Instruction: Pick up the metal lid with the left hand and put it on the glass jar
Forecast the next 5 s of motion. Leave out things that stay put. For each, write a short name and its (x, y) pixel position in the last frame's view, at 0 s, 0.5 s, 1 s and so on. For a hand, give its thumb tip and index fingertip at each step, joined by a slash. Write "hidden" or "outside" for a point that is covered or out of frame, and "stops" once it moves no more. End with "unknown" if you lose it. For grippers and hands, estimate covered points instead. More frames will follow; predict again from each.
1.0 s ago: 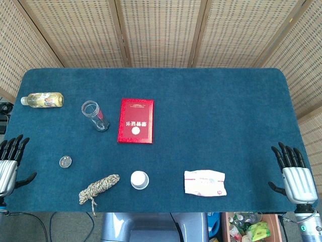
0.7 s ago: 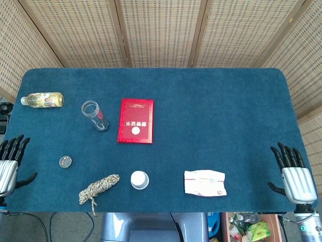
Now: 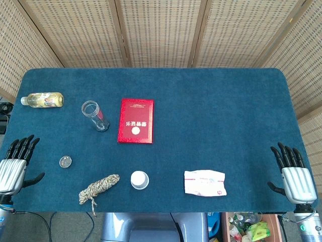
left robot hand: (44, 173)/(39, 139) (47, 171)/(52, 152) (48, 166)/(53, 155) (54, 167)/(57, 157) (57, 168)/(60, 158) (59, 167)/(62, 159) (62, 166)/(64, 159) (62, 165)/(64, 159) (62, 164)/(64, 159) stops

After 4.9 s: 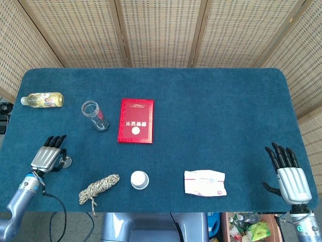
round metal lid: (65, 162) (65, 162) (65, 162) (65, 161) (64, 156) (65, 139) (71, 122) (81, 109) (87, 107) stops
left robot hand: (63, 162)/(64, 160) (63, 162)/(64, 160) (61, 162)/(62, 160) (61, 161)/(62, 159) (61, 156)/(61, 154) (62, 139)/(62, 137) (67, 122)/(68, 119) (78, 108)/(79, 105) (84, 106)/(85, 104) stops

